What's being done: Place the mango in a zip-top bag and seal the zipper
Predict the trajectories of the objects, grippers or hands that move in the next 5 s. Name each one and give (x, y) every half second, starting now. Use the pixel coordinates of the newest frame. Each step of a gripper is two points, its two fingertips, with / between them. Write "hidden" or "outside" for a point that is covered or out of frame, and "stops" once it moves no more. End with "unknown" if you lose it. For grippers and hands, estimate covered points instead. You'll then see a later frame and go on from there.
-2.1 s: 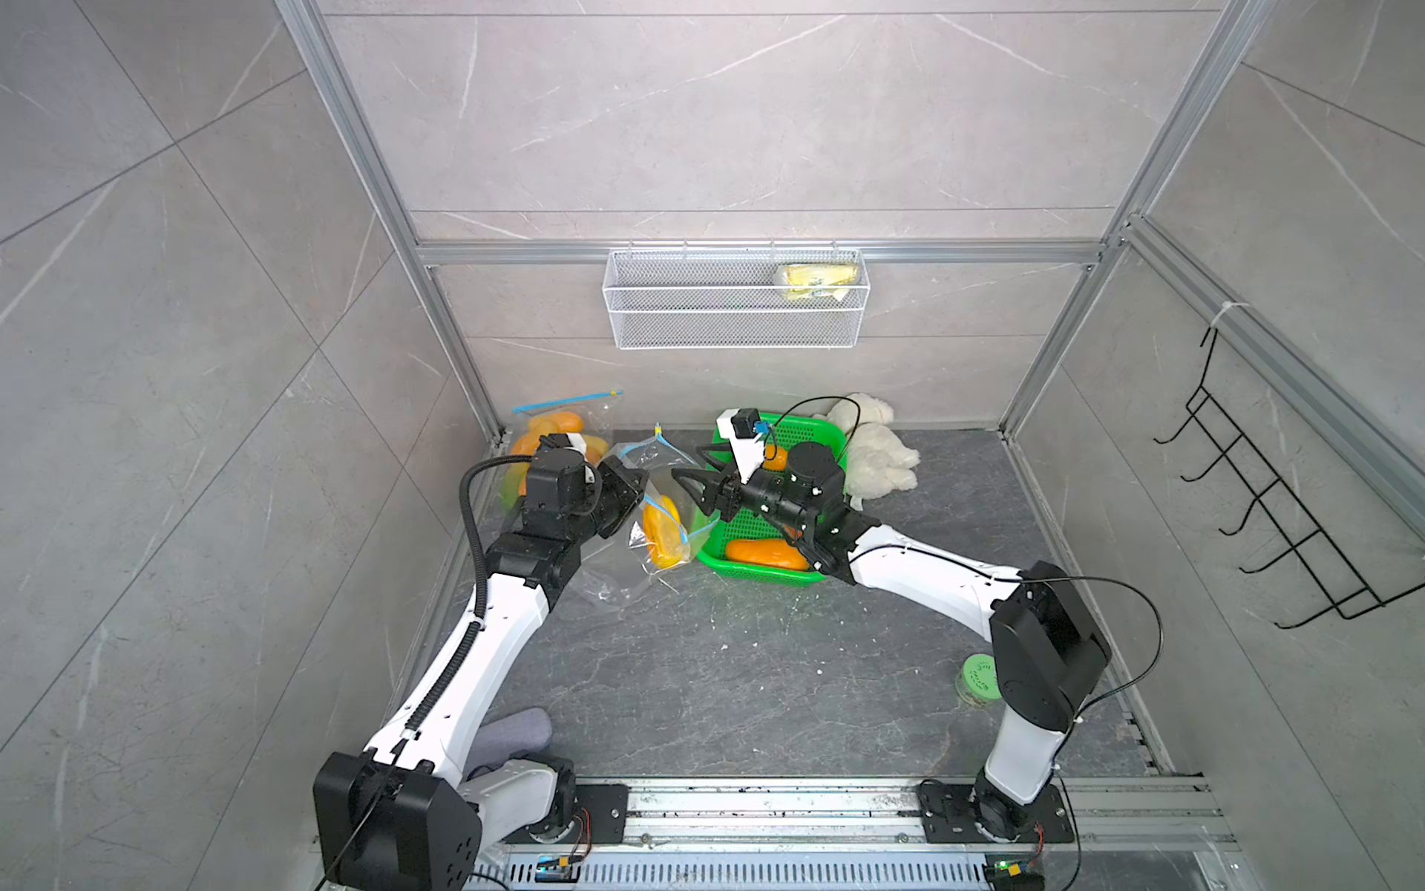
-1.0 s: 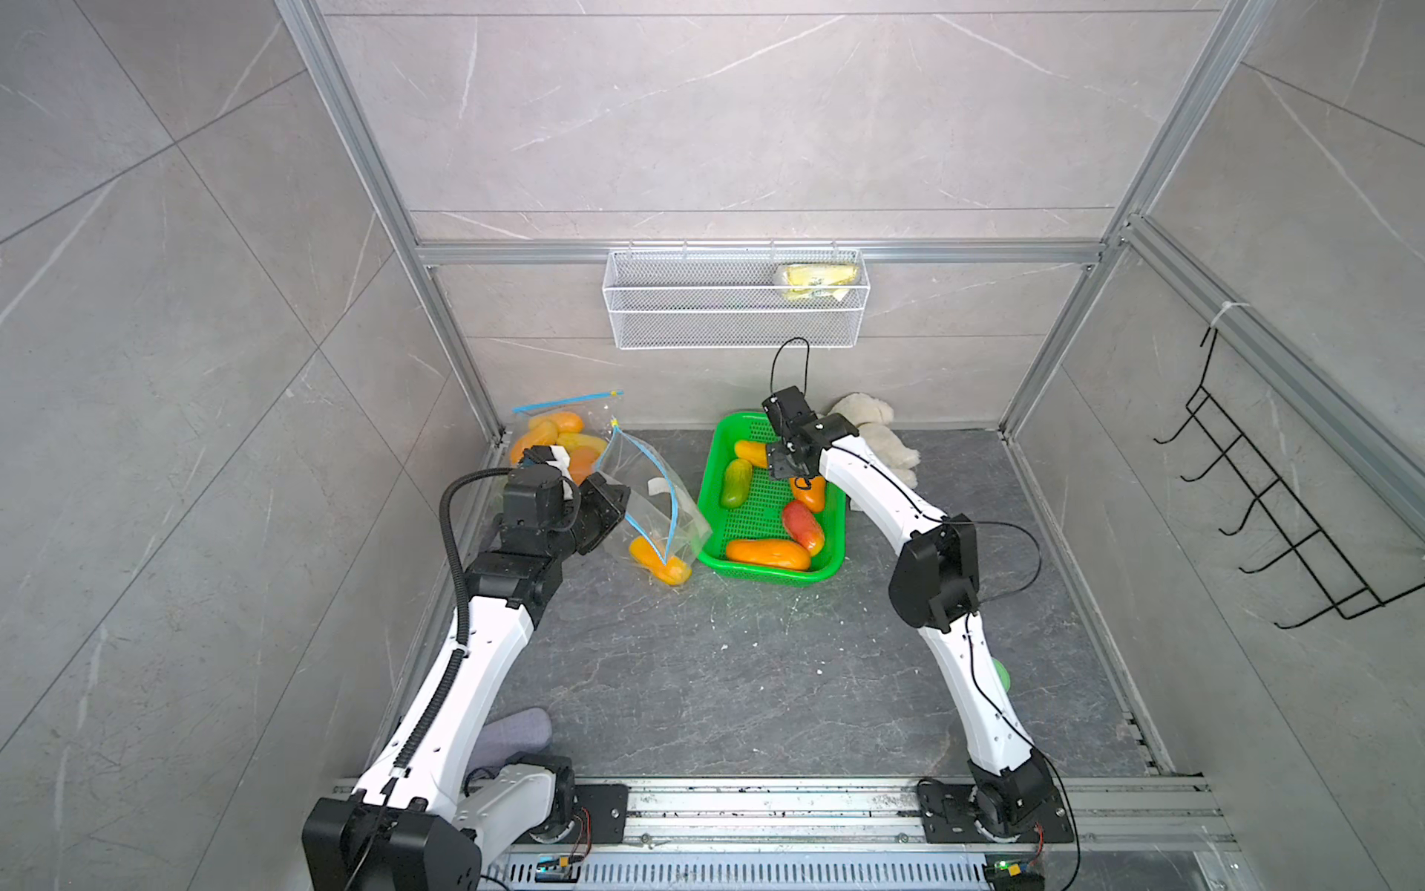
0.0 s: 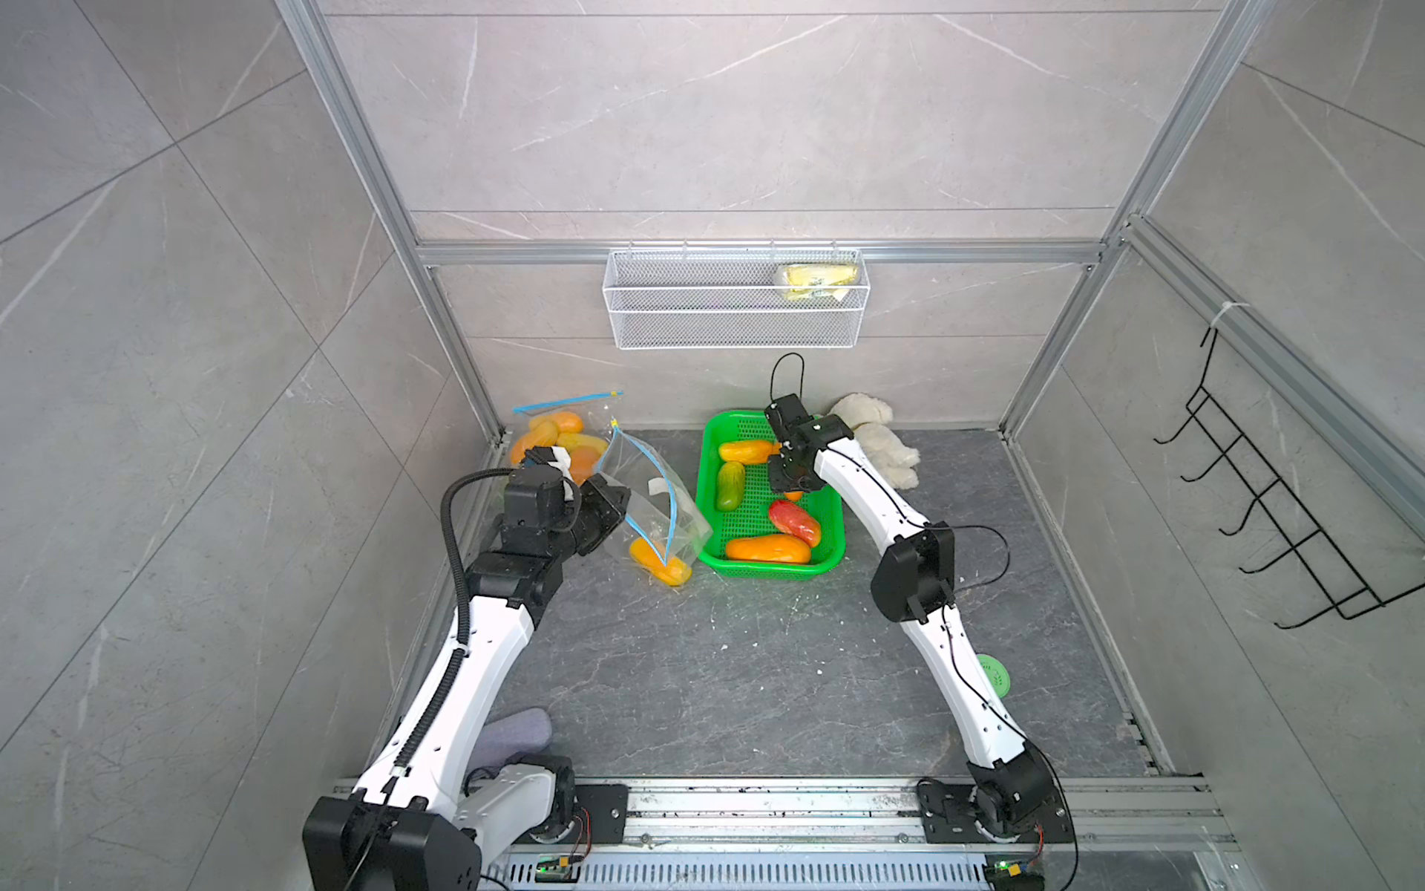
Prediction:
clear zip-top bag with blue zipper: (652, 506) (654, 507) (654, 508) (652, 508) (649, 511) (646, 514) (646, 519) (630, 546) (628, 552) (634, 542) (658, 509)
yellow-orange mango: (659, 561) (660, 560) (661, 559) (660, 560) (655, 564) (650, 564) (650, 566) (626, 595) (628, 604) (633, 597) (655, 568)
plump orange mango: (793, 477) (722, 459) (666, 452) (657, 471) (657, 479) (658, 494) (657, 515) (657, 515) (641, 519) (674, 495) (748, 464)
robot's left gripper: (633, 490)/(633, 490) (638, 494)/(638, 493) (642, 479)/(642, 479) (641, 478)/(641, 478) (639, 477)/(639, 477) (633, 481)/(633, 480) (634, 498)/(634, 498) (627, 517)/(627, 517) (628, 524)/(628, 524) (633, 496)/(633, 496) (658, 502)/(658, 502)
robot's right gripper: (779, 482)/(802, 480) (743, 452)/(764, 446) (653, 494)/(667, 478) (661, 509)/(681, 496) (671, 513)/(693, 493) (666, 531)/(689, 515) (658, 553)/(682, 541) (659, 545)/(685, 534) (646, 559)/(671, 545) (662, 535)/(687, 521) (745, 512)/(770, 510)

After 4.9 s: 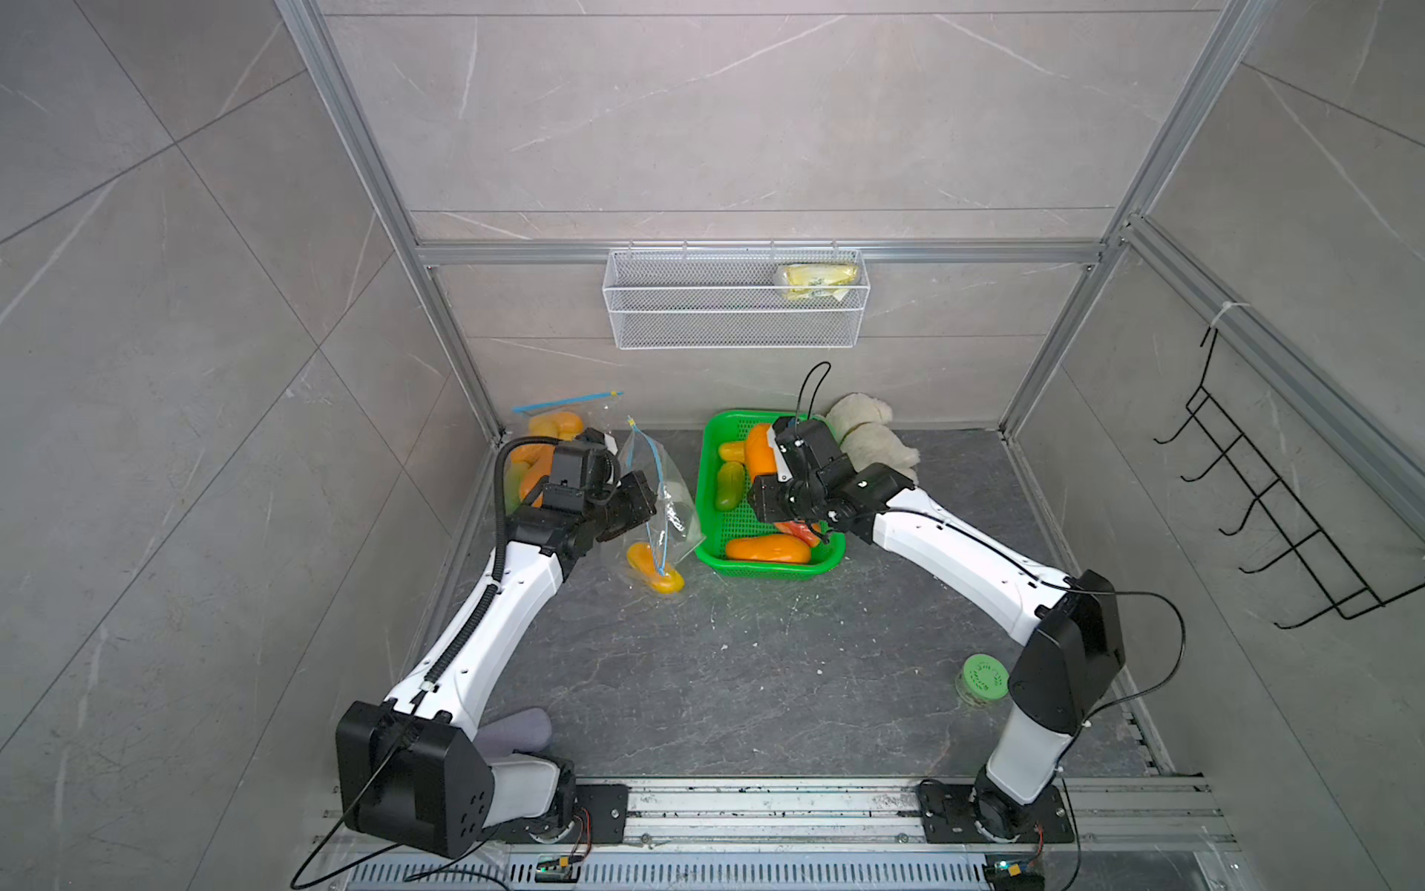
clear zip-top bag with blue zipper: (659, 508) (655, 513) (651, 522) (647, 520) (637, 524) (628, 529) (602, 551) (584, 552) (602, 528) (630, 510) (648, 504)
yellow-orange mango: (655, 568) (655, 568) (655, 566) (651, 566) (640, 573) (631, 578) (598, 598) (579, 598) (582, 572) (613, 561) (649, 564)
plump orange mango: (762, 461) (693, 476) (658, 479) (652, 484) (647, 483) (638, 477) (630, 476) (625, 502) (634, 541) (648, 519) (655, 473)
robot's left gripper: (659, 494)/(659, 494) (659, 500)/(659, 500) (641, 514)/(641, 513) (637, 496)/(637, 496) (630, 484)/(630, 483) (622, 484)/(622, 484) (607, 485)/(607, 485) (604, 486)/(604, 486) (641, 483)/(641, 483) stops
robot's right gripper: (750, 498)/(776, 496) (678, 518)/(700, 511) (634, 515)/(655, 508) (644, 530)/(667, 521) (626, 537)/(655, 520) (626, 525)/(645, 512) (621, 519)/(641, 506) (619, 555)/(635, 536) (645, 596)/(658, 574) (645, 549)/(663, 540) (632, 509)/(650, 509)

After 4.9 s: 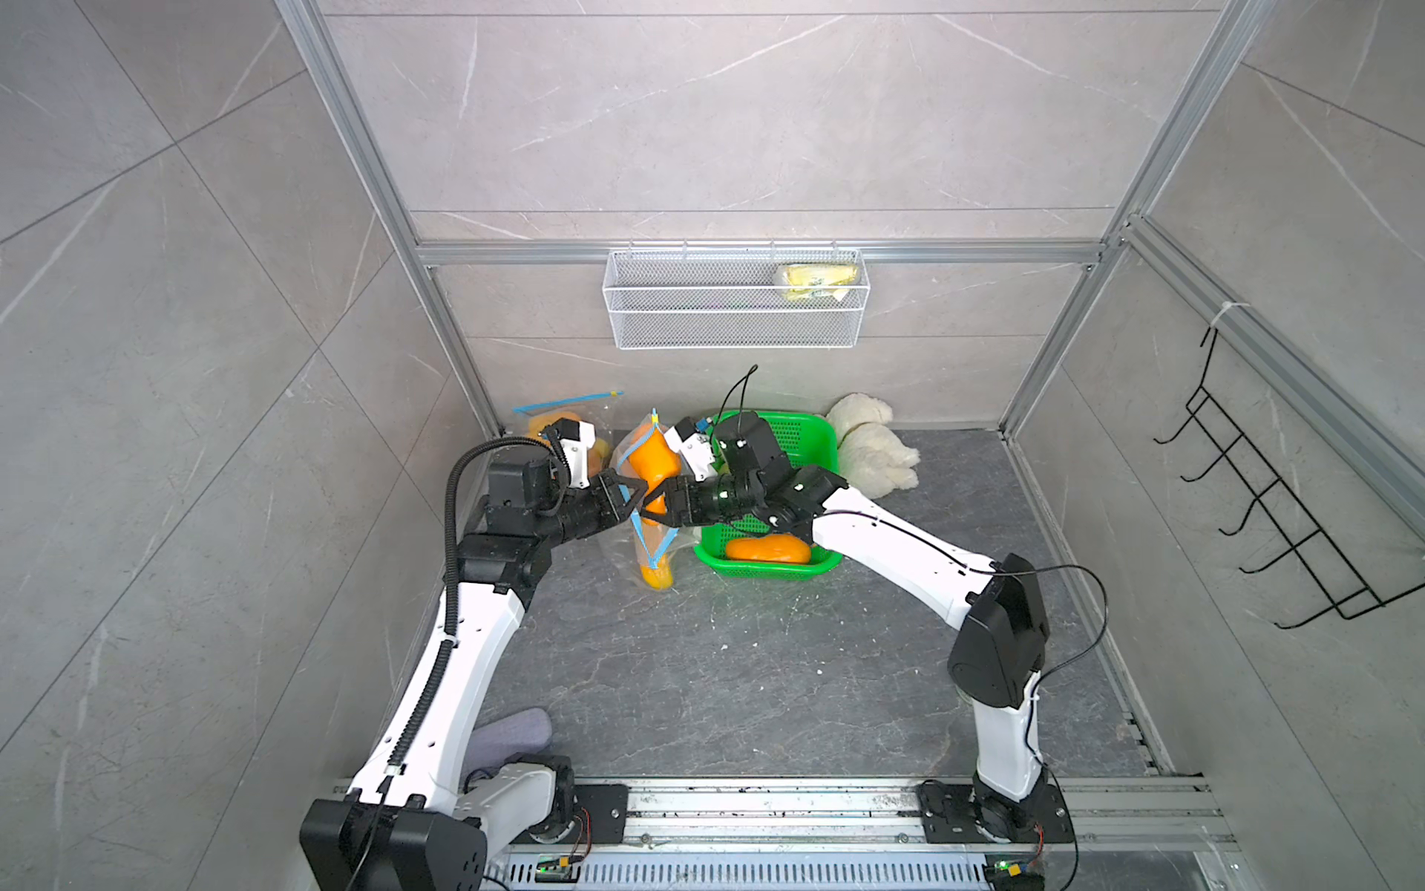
clear zip-top bag with blue zipper: (650, 501) (641, 517) (632, 533) stops
yellow-orange mango: (652, 561) (636, 574) (619, 587) (619, 595) (617, 596) (612, 592) (626, 588) stops
plump orange mango: (657, 468) (650, 497) (644, 525) (638, 541) stops
green-yellow mango: hidden hidden hidden hidden (730, 486) (730, 486) hidden hidden (641, 457) (632, 488) (627, 507)
robot's left gripper: (652, 485)/(652, 485) (647, 491)/(647, 490) (644, 484)/(644, 484) (638, 480)/(639, 480) (613, 476)/(613, 476) (611, 469)/(612, 469) (618, 483)/(618, 482) stops
robot's right gripper: (637, 510)/(656, 509) (631, 513)/(663, 512) (651, 502)/(660, 501) (645, 522)/(668, 516) (708, 503)/(750, 495) (710, 501)/(746, 501) (709, 496)/(739, 497) (716, 497)/(734, 496) (643, 486)/(657, 477) (634, 517)/(648, 509) (620, 533)/(648, 518)

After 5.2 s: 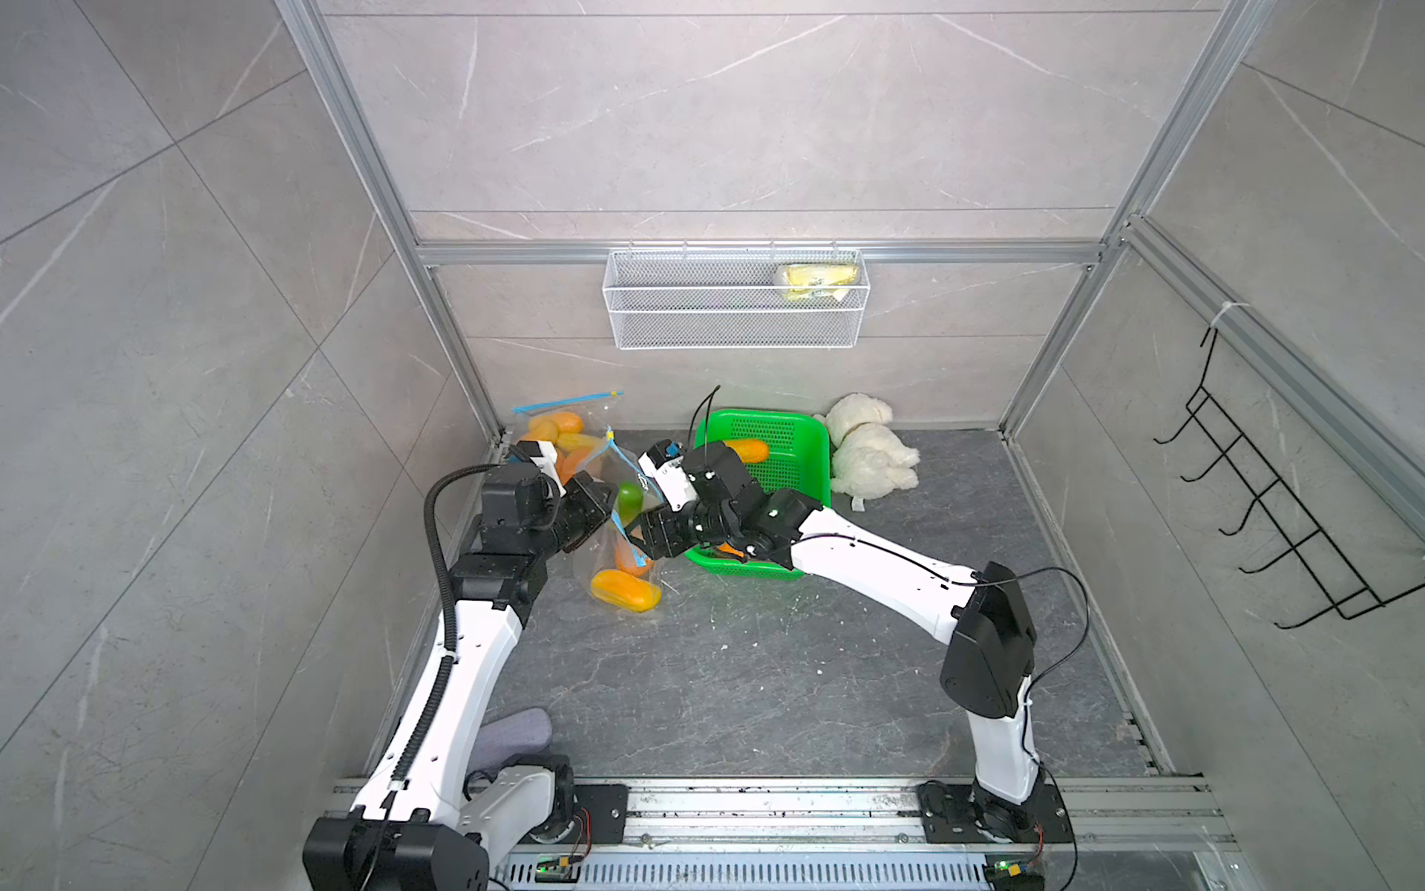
green-yellow mango: (626, 510) (597, 552) (597, 552) (597, 552) (597, 552) (596, 555) stops
red mango: hidden (784, 526) (776, 510) (769, 495) (762, 479) (724, 490) (687, 501) (650, 512) hidden hidden (935, 630)
robot's right gripper: (625, 534)/(654, 519) (710, 501)/(753, 488) (752, 522)/(791, 501) (769, 522)/(793, 510) (743, 467)/(762, 463) (628, 484)/(643, 475) (606, 486)/(632, 473) (639, 462)/(658, 454) (647, 492)/(673, 484) (781, 577)/(835, 560) (878, 604)/(940, 614)

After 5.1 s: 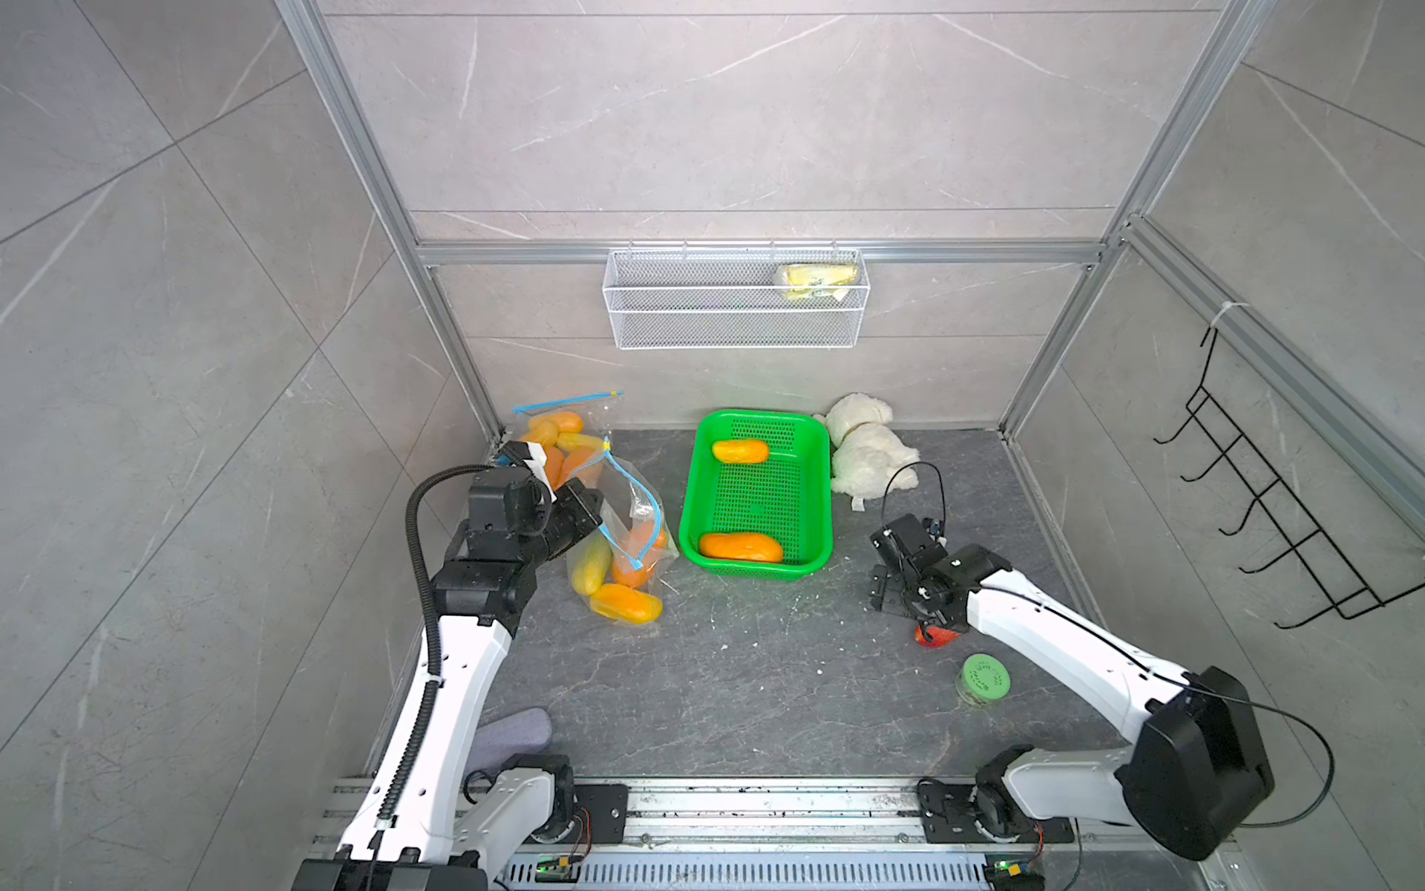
clear zip-top bag with blue zipper: (621, 541) (617, 546) (617, 546) (617, 546) (617, 546) (617, 546) (615, 547) (611, 550) (610, 554) (606, 554) (590, 552)
yellow-orange mango: (626, 604) (617, 608) (617, 608) (617, 608) (617, 608) (617, 608) (618, 608) (621, 608) (613, 614) (599, 608) (576, 601)
plump orange mango: (639, 559) (632, 561) (632, 561) (632, 561) (632, 561) (632, 561) (631, 562) (628, 563) (626, 570) (620, 571) (594, 564)
green-yellow mango: (590, 564) (583, 566) (583, 566) (583, 566) (583, 566) (583, 566) (582, 568) (579, 574) (579, 573) (574, 567) (556, 572)
red mango: (935, 630) (944, 635) (916, 600) (906, 578) (901, 565) (839, 538) (712, 499) (625, 501) stops
robot's right gripper: (884, 594)/(944, 608) (910, 597)/(964, 625) (872, 592)/(924, 613) (883, 573)/(930, 597) (887, 560)/(917, 576) (853, 531)/(868, 536) (644, 513)/(658, 506) (596, 514)/(610, 509) (601, 537)/(621, 527) (585, 538)/(604, 525) (607, 518)/(631, 511)

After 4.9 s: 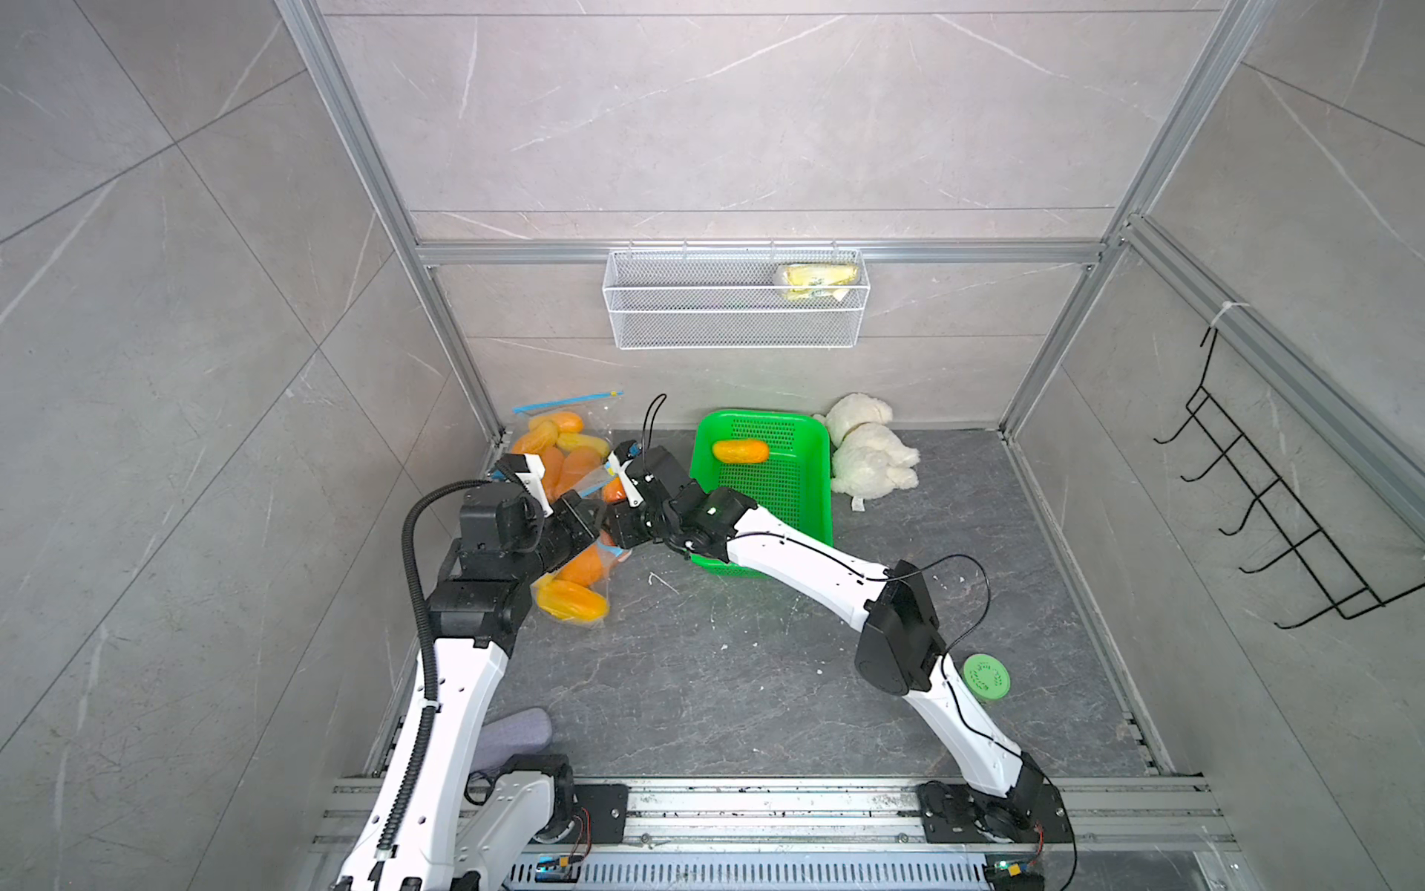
clear zip-top bag with blue zipper: (588, 552) (597, 552) (605, 552) (613, 551) stops
yellow-orange mango: (572, 599) (592, 606) (601, 608) (610, 611) stops
plump orange mango: (590, 564) (608, 566) (617, 567) (625, 569) stops
green-yellow mango: (554, 572) (563, 568) (570, 569) (576, 570) stops
red mango: (617, 510) (623, 508) (623, 517) (622, 527) (621, 535) stops
long orange mango: hidden hidden hidden hidden (741, 546) (741, 546) (743, 547) (746, 550) (750, 514) (706, 472) (648, 490)
robot's right gripper: (603, 520)/(626, 512) (603, 521)/(629, 515) (587, 510)/(620, 505) (598, 507)/(630, 500) (632, 512)/(664, 504) (716, 468)/(765, 454) (738, 560)/(774, 530) (730, 565)/(762, 532) (734, 559)/(763, 537) (690, 486)/(723, 472) (614, 499)/(644, 489)

